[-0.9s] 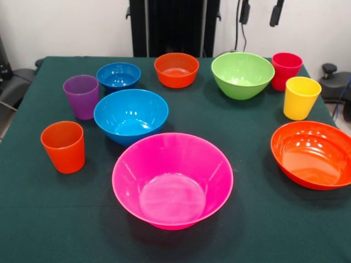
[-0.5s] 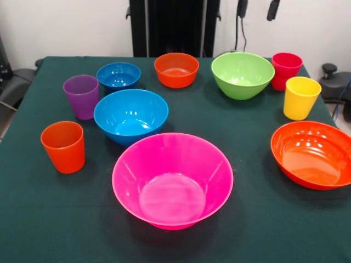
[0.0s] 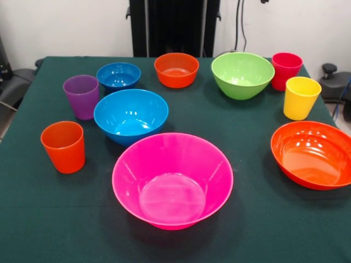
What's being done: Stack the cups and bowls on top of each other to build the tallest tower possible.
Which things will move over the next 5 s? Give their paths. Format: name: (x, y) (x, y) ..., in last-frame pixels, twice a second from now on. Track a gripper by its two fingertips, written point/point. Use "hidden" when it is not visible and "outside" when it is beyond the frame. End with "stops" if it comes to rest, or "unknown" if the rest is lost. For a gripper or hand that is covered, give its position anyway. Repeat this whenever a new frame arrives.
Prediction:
gripper: (263, 3)/outside (261, 3)/outside (258, 4)/(237, 0) (255, 5)/(234, 1) (253, 17)/(232, 13) (251, 31)/(230, 28) (244, 39)/(223, 36) (237, 50)/(217, 47) (234, 54)/(215, 51) (233, 54)/(214, 51) (234, 57)/(215, 54)

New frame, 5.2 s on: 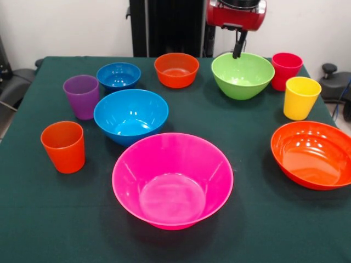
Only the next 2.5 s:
gripper: (235, 58)/(215, 55) (235, 59)/(214, 55) (235, 66)/(215, 63) (236, 74)/(215, 70) (236, 75)/(215, 72) (238, 81)/(217, 78)

